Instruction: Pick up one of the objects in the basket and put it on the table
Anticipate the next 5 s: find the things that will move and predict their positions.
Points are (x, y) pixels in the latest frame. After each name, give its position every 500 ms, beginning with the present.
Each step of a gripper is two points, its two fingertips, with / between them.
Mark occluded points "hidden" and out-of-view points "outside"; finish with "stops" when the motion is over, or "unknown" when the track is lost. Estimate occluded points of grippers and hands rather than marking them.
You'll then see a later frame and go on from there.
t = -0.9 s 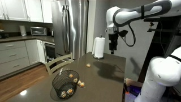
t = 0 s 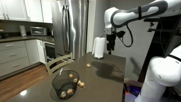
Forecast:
gripper: (113, 50)/(110, 54) (103, 51)/(100, 55) (92, 53)/(92, 58) (80, 59)/(81, 64) (70, 66)/(74, 71) (67, 74)/(72, 79) (67, 79)/(72, 84) (67, 83)/(71, 88) (68, 85)/(72, 90) (70, 86)/(72, 88) (72, 85)/(75, 88)

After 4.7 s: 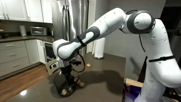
orange wrapped candy: (70, 90) (70, 89) (71, 89) (71, 89) (68, 81) (65, 74) (66, 67) (72, 59) (78, 58) (81, 61) (82, 63)
gripper: (71, 85)/(73, 88) (72, 86)/(74, 88) (73, 86)/(74, 87) (73, 86)/(73, 86) (71, 82)/(71, 83) (68, 75)/(69, 75) (67, 64)/(67, 65) (74, 57)/(74, 57) (80, 58)/(80, 58) (83, 61)/(83, 61) (84, 62)/(84, 63)

